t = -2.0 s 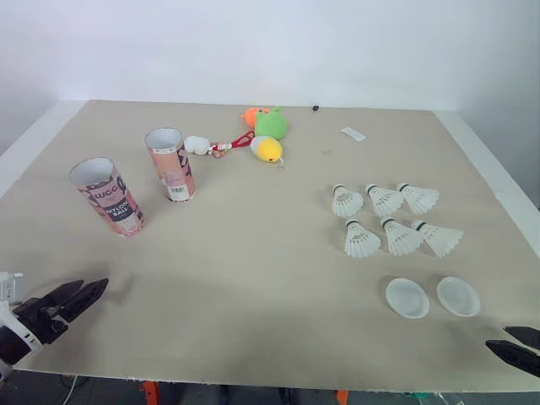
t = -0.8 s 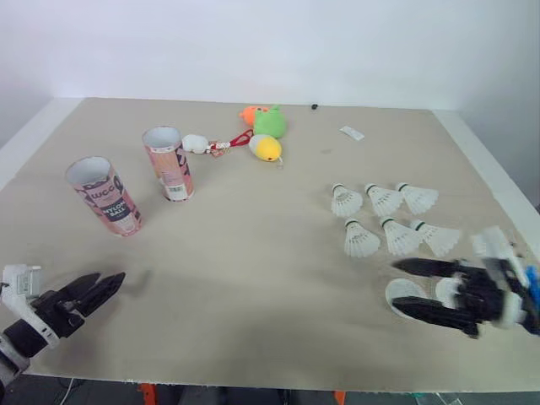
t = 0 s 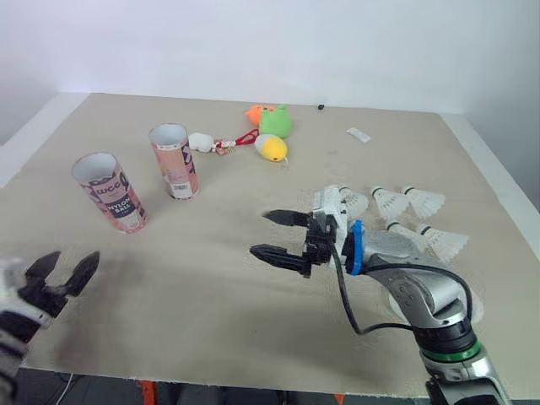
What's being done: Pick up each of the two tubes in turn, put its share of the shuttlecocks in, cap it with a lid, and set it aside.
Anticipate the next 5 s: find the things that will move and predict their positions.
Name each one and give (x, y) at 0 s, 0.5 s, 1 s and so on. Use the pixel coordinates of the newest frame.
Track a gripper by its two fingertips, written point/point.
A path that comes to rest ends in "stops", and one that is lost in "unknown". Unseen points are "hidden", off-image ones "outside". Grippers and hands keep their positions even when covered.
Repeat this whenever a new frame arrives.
pink shuttlecock tube: (110, 193) (108, 193) (115, 187) (116, 188) (135, 191) (183, 219) (204, 224) (214, 230) (214, 238) (214, 240) (211, 242)
white shuttlecock: hidden (364, 242) hidden hidden hidden (364, 242) (366, 242) (364, 242) (355, 237) (326, 225) (283, 221)
left gripper: (61, 251)/(100, 251) (107, 221)/(143, 228) (116, 207)/(154, 212) (118, 205)/(154, 209) (132, 204)/(161, 214) (173, 222)/(175, 252) (193, 229)/(196, 258) (204, 235)/(206, 264) (205, 242)/(207, 273) (205, 246)/(206, 277) (203, 250)/(202, 281)
right gripper: (262, 214)/(250, 249) (279, 213)/(260, 245) (294, 213)/(273, 245) (295, 215)/(274, 246) (304, 215)/(283, 248) (337, 231)/(311, 261) (350, 248)/(321, 260) (355, 253)/(325, 254) (349, 241)/(326, 242) (331, 239)/(325, 241) (301, 232)/(293, 238)

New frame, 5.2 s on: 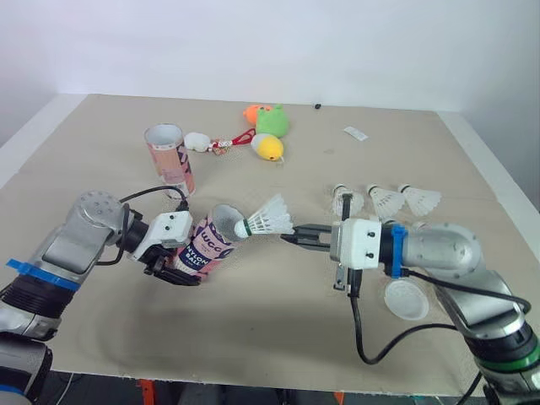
pink shuttlecock tube: (209, 242) (207, 246) (212, 246) (214, 246) (212, 246) (213, 246) (216, 246) (218, 246) (220, 248) (221, 251) (222, 253)
white shuttlecock: (266, 219) (248, 225) hidden hidden hidden hidden hidden hidden hidden hidden hidden
white shuttlecock: (346, 201) (346, 201) (346, 201) (346, 201) hidden hidden (271, 217) hidden hidden hidden hidden
left gripper: (202, 251)/(201, 283) (200, 251)/(198, 283) (201, 251)/(200, 283) (202, 251)/(201, 283) (200, 253)/(199, 284) (202, 253)/(201, 284) (205, 253)/(203, 284) (207, 253)/(205, 284) (209, 255)/(207, 286) (210, 258)/(208, 289) (210, 260)/(208, 291)
right gripper: (289, 230)/(280, 236) (275, 226)/(268, 239) (317, 202)/(298, 228) (336, 206)/(309, 218) (332, 198)/(322, 202) (310, 209)/(303, 215) (285, 224)/(276, 234) (264, 224)/(265, 257) (338, 245)/(331, 279) (398, 254)/(376, 274) (412, 243)/(382, 254)

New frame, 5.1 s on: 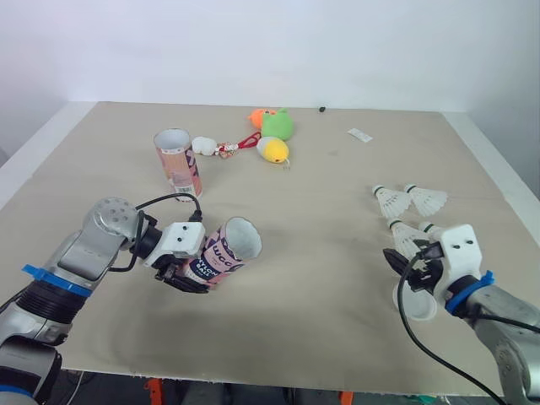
pink shuttlecock tube: (222, 253) (222, 254) (223, 254) (223, 254) (222, 253) (222, 253) (223, 253) (224, 253) (225, 252) (231, 251) (257, 247)
white shuttlecock: (407, 239) (395, 233) (378, 226) (338, 207) (282, 225) (259, 235) (246, 240) (238, 243) (237, 243) (242, 241) (265, 235)
left gripper: (210, 260)/(208, 291) (211, 261)/(209, 292) (212, 262)/(210, 293) (212, 262)/(210, 293) (212, 262)/(210, 293) (212, 262)/(210, 293) (212, 262)/(211, 293) (213, 261)/(211, 293) (214, 261)/(212, 292) (220, 260)/(219, 291) (251, 258)/(251, 288)
right gripper: (414, 241)/(383, 250) (398, 243)/(381, 246) (380, 242)/(374, 243) (354, 224)/(345, 229) (308, 236)/(300, 245) (286, 230)/(281, 241) (272, 217)/(269, 230) (253, 221)/(253, 232) (230, 245)/(235, 251) (240, 243)/(244, 250) (304, 237)/(306, 244)

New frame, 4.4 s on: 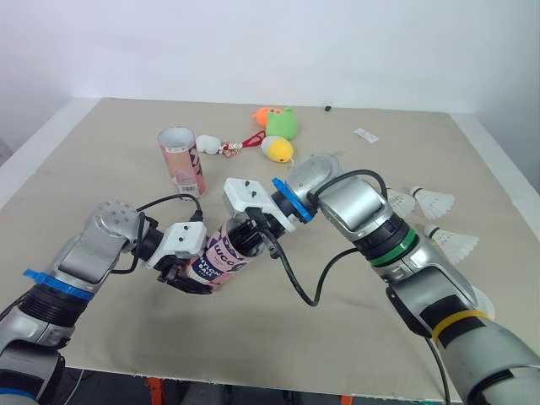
pink shuttlecock tube: (226, 251) (251, 248) (277, 244) (286, 242) (295, 246) (296, 256) (296, 256) (295, 255) (291, 255) stops
white shuttlecock: (237, 242) (260, 236) (283, 231) (292, 229) (299, 233) (300, 246) (300, 246) (299, 245) (296, 243) stops
white plastic lid: hidden hidden (431, 310) (431, 310) (431, 310) (431, 309) (419, 297) (356, 250) (306, 226) (303, 227) (300, 228)
left gripper: (214, 261)/(213, 292) (245, 258)/(244, 288) (275, 255)/(276, 285) (288, 253)/(290, 282) (300, 256)/(304, 284) (300, 264)/(304, 291) (300, 264)/(303, 291) (299, 264)/(301, 291) (295, 263)/(297, 291) (294, 263)/(295, 291) (291, 261)/(292, 289)
right gripper: (227, 245)/(232, 251) (291, 239)/(294, 245) (355, 232)/(356, 238) (382, 236)/(382, 247) (410, 254)/(413, 284) (425, 282)/(428, 305) (410, 275)/(410, 281) (345, 224)/(344, 230) (291, 202)/(294, 208) (286, 208)/(289, 213) (281, 211)/(284, 216)

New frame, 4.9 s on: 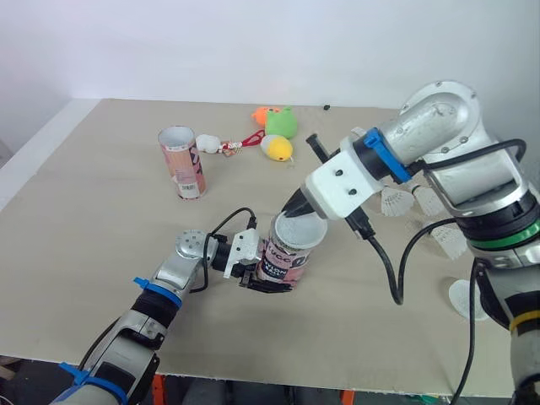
white plastic lid: (300, 228) (296, 228) (292, 228) (288, 228) (294, 233) (298, 232) (297, 229) (291, 227) (292, 229) (292, 230) (287, 232)
right gripper: (282, 211)/(285, 216) (278, 210)/(281, 215) (273, 209)/(276, 214) (269, 208)/(272, 213) (277, 213)/(279, 219) (279, 213)/(283, 218) (275, 208)/(284, 218) (270, 196)/(284, 215) (282, 179)/(292, 204) (289, 203)/(294, 212) (279, 224)/(282, 229)

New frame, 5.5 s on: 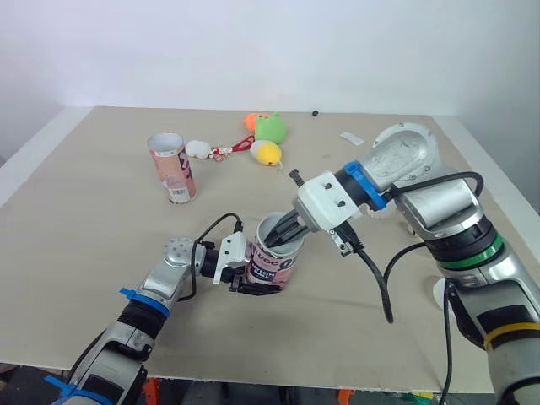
pink shuttlecock tube: (276, 252) (273, 254) (280, 256) (284, 256) (279, 255) (273, 254) (266, 253) (261, 250) (278, 240) (370, 207) (463, 174)
white plastic lid: (281, 234) (279, 236) (290, 237) (292, 237) (285, 236) (277, 234) (268, 232) (260, 228) (279, 217) (379, 179) (480, 141)
left gripper: (280, 262)/(282, 290) (278, 262)/(280, 291) (281, 264)/(283, 293) (284, 265)/(287, 293) (263, 263)/(265, 295) (235, 260)/(237, 298) (212, 254)/(214, 297) (208, 237)/(213, 284) (215, 229)/(222, 274) (253, 200)/(264, 240) (290, 170)/(306, 207)
right gripper: (264, 241)/(268, 246) (266, 224)/(269, 230) (285, 227)/(289, 232) (306, 202)/(309, 207) (308, 213)/(309, 229) (306, 235)/(304, 263) (298, 252)/(294, 290) (273, 254)/(269, 291) (282, 242)/(273, 279) (366, 212)/(353, 242) (449, 182)/(433, 204)

